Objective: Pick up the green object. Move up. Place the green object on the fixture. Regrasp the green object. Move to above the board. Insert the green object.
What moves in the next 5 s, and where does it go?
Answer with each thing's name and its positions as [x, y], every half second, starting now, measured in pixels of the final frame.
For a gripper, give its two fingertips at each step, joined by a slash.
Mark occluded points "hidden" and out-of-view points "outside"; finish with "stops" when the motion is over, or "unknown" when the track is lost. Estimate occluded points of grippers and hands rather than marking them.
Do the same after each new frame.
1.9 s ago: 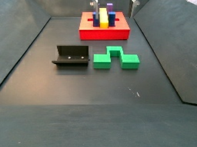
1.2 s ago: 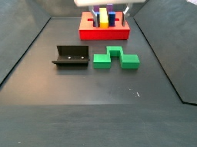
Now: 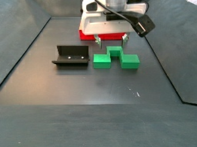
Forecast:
green arch-shaped block: [116, 58] [116, 58] [115, 58] [114, 58] [114, 58] [114, 55] [114, 50] [114, 45] [108, 39] [96, 33] [86, 29]
gripper: [100, 47]/[121, 46] [101, 51]/[121, 51] [107, 51]/[116, 50] [106, 51]/[115, 50] [106, 50]/[115, 50] [105, 48]/[114, 48] [108, 41]/[117, 40] [107, 40]/[117, 40] [99, 28]/[110, 28] [89, 22]/[101, 21] [78, 14]/[90, 13]

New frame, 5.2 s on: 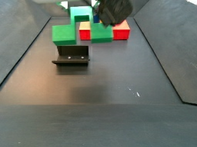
green arch-shaped block: [82, 28] [72, 35] [69, 45] [70, 49] [70, 50] [72, 50] stops
gripper: [75, 13]/[87, 13] [65, 21]/[77, 21] [64, 30]/[74, 31] [66, 36]/[76, 37] [60, 35]/[82, 38] [60, 26]/[84, 32] [61, 9]/[85, 19] outside/[79, 7] outside/[69, 2] [41, 2]/[67, 7] [43, 4]/[70, 9]

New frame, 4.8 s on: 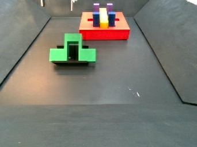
gripper: [43, 5]/[69, 10] [44, 2]/[69, 6] [47, 1]/[71, 4] [55, 14]/[78, 16] [58, 20]/[81, 21] [63, 26]/[85, 28] [65, 33]/[87, 34] [64, 37]/[86, 37] [62, 41]/[83, 41] [62, 42]/[84, 42] [62, 44]/[84, 43]

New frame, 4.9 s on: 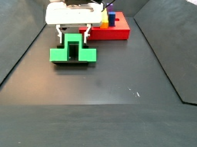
green arch-shaped block: [73, 50] [74, 49] [75, 48] [75, 49] [74, 49] [70, 37] hidden hidden hidden hidden hidden
gripper: [62, 43]/[84, 43] [64, 45]/[86, 44] [71, 44]/[80, 44] [70, 44]/[80, 44] [70, 45]/[79, 45] [65, 31]/[76, 31] outside outside outside outside outside

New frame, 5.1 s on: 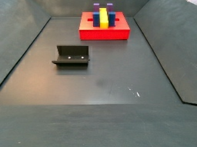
green arch-shaped block: hidden hidden [102, 0] [104, 1] [104, 5] [105, 6] [105, 7] [104, 8] [104, 9] [105, 10] [105, 11]
gripper: outside outside outside outside outside outside/[108, 1] [101, 1]/[108, 2] [100, 2]/[107, 3] [99, 2]/[107, 3] [100, 5]/[108, 6] [101, 5]/[108, 6]

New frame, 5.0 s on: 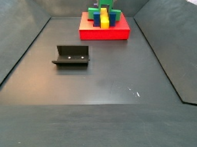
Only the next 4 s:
green arch-shaped block: [105, 11] [104, 11] [104, 10] [104, 11] [105, 12] [104, 15] [104, 19] stops
gripper: [101, 5]/[108, 6] [100, 5]/[107, 5] [99, 4]/[107, 5] [99, 5]/[107, 6] [100, 7]/[107, 8] [99, 11]/[106, 11] [99, 16]/[106, 16] stops

